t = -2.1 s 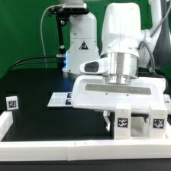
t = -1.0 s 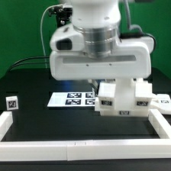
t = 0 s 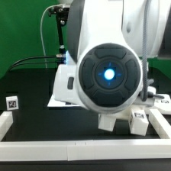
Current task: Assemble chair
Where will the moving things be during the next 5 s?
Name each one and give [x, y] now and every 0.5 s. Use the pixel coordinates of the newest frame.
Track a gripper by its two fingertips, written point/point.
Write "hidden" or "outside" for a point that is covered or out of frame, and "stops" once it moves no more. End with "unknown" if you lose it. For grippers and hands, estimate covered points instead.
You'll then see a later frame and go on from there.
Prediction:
white chair seat with legs: [123, 110] [126, 108] [132, 113] [137, 118] [136, 118] [130, 115] stops
gripper: [102, 92]/[103, 92] [106, 95]/[107, 95] [116, 102]/[118, 102] [113, 107]/[115, 107] [114, 109]/[115, 109] [98, 108]/[126, 110] [90, 89]/[123, 91] [99, 57]/[130, 57] [108, 61]/[139, 60] [106, 63]/[133, 61] [106, 75]/[128, 72]

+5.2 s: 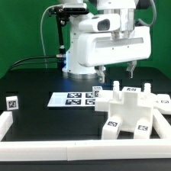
white chair seat with legs: [129, 115] [129, 115] [129, 115] [133, 116] [133, 116] [133, 116] [133, 117] [128, 117] [119, 116] [117, 116] [117, 116]
white chair backrest: [135, 102] [135, 102] [135, 102] [135, 102] [136, 103] [131, 97] [117, 80] [108, 74] [104, 76] [94, 79] [87, 79]
gripper: [106, 82]/[126, 78] [111, 88]/[125, 82] [113, 102]/[120, 94] [114, 111]/[120, 102] [114, 111]/[119, 104] [118, 107]/[120, 103] [107, 80]/[110, 75] [87, 81]/[91, 77] [79, 81]/[85, 77] [71, 81]/[78, 77] [59, 80]/[67, 77]

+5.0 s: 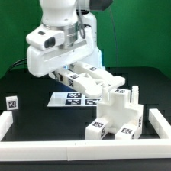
white chair backrest: [87, 79] [72, 86] [62, 93] [52, 100] [51, 107] [50, 110] stops
gripper: [59, 80]/[67, 77] [48, 86]/[57, 82] [39, 87]/[49, 84] [40, 88]/[49, 87] [40, 100]/[49, 100] [35, 100]/[54, 100] [29, 99]/[52, 99] [32, 94]/[55, 94] [34, 95]/[58, 93] [31, 97]/[55, 94] [27, 100]/[51, 98]

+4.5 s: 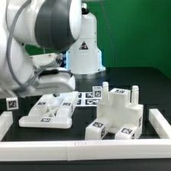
white chair backrest: [50, 110] [50, 110] [50, 110] [51, 110] [49, 110] [48, 106] [46, 90] [45, 79] [42, 73] [39, 79] [41, 84]
gripper: [31, 97]/[55, 94] [27, 100]/[51, 98] [25, 105]/[49, 105] [25, 105]/[48, 106] [30, 105]/[45, 106] [32, 105]/[42, 106] [32, 84]/[43, 83] [31, 80]/[42, 79] [23, 70]/[35, 70] [20, 76]/[32, 75] [22, 81]/[35, 80]

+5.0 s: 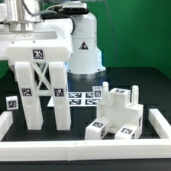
white chair backrest: [41, 84] [33, 83] [28, 82] [31, 82] [41, 82] [40, 84] stops
gripper: [22, 81]/[35, 80] [15, 78]/[27, 79] [7, 77]/[20, 78] [10, 77]/[23, 78] [20, 78]/[33, 78] [17, 79]/[30, 80] [10, 79]/[37, 81] [11, 78]/[40, 79] [19, 66]/[48, 65] outside/[27, 46] outside

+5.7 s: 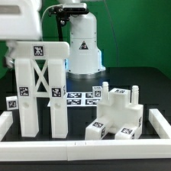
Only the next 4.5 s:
gripper: outside/[6, 69] outside/[29, 82] [1, 85]/[36, 84] [10, 91]/[44, 90] [6, 97]/[39, 95] [7, 100]/[39, 97] [6, 105]/[34, 106] [8, 109]/[36, 111] [16, 109]/[38, 111] [21, 110]/[33, 111]

